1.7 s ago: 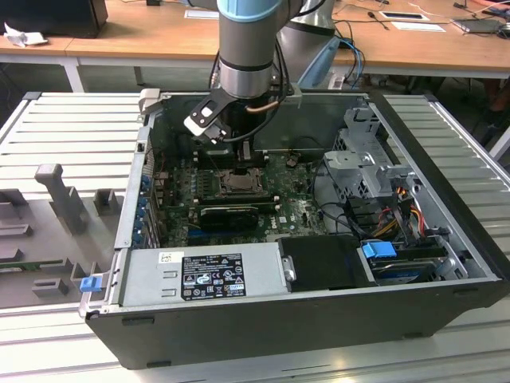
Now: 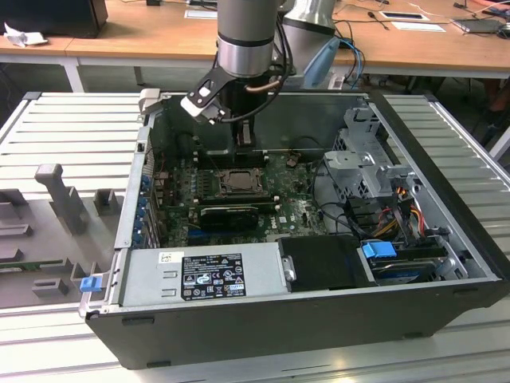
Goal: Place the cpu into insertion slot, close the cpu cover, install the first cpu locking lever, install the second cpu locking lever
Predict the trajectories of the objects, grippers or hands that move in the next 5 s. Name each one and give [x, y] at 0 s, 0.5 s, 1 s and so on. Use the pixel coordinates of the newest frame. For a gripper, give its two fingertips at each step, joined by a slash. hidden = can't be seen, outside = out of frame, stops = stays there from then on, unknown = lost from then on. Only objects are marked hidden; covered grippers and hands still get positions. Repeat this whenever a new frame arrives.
gripper: [240, 163]/[240, 163] [240, 156]/[240, 156] [241, 151]/[241, 150] stops

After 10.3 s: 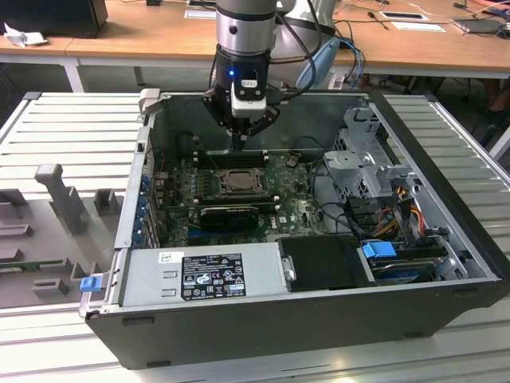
gripper: [238, 150]/[238, 150] [238, 150]/[238, 150] [238, 150]/[238, 150] [238, 150]/[238, 150] [238, 151]/[238, 151] [236, 152]/[236, 152] [225, 153]/[225, 153] [220, 153]/[219, 153] [219, 156]/[218, 156] [218, 157]/[217, 157] [210, 158]/[210, 158]

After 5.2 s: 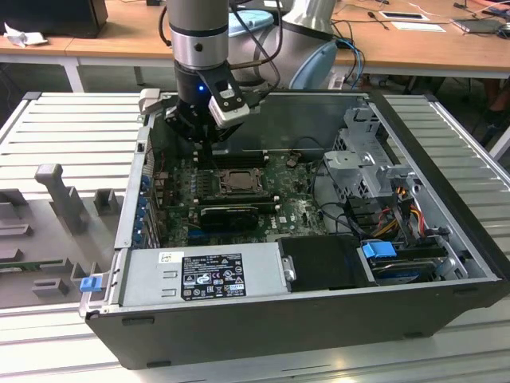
metal cpu locking lever: [210, 158] [210, 158] [210, 158] [210, 158] [210, 158] [210, 158] [210, 158] [212, 158] [214, 157] [217, 156] [224, 159]
gripper: [207, 159]/[207, 159] [203, 160]/[203, 160] [202, 161]/[201, 161] [200, 159]/[200, 159] [198, 158]/[198, 158] [197, 157]/[197, 157] [197, 155]/[197, 155] [199, 154]/[199, 154] [204, 154]/[204, 154] [209, 154]/[209, 154] [216, 154]/[215, 154]

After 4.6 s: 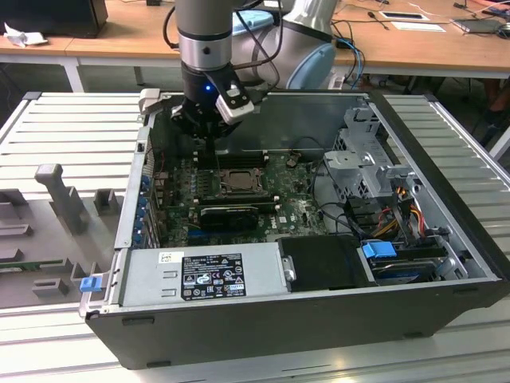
metal cpu locking lever: [218, 156] [226, 159] [234, 162] stops
gripper: [211, 154]/[210, 154] [217, 154]/[217, 154] [224, 154]/[224, 154] [230, 150]/[230, 150] [232, 154]/[231, 154] [234, 155]/[233, 155] [235, 156]/[235, 156] [237, 158]/[236, 158] stops

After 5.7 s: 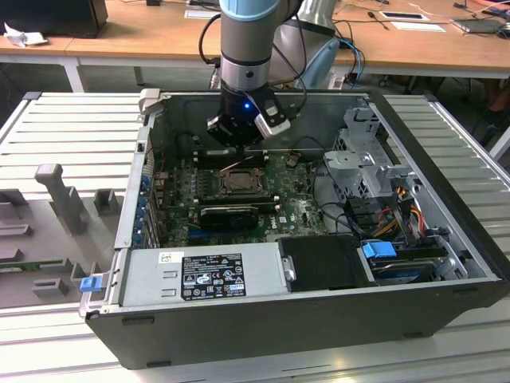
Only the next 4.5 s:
gripper: [240, 160]/[240, 160] [244, 160]/[243, 160] [246, 162]/[245, 162] [246, 163]/[246, 163] [247, 165]/[246, 165] [247, 166]/[247, 166] [247, 167]/[247, 167] stops

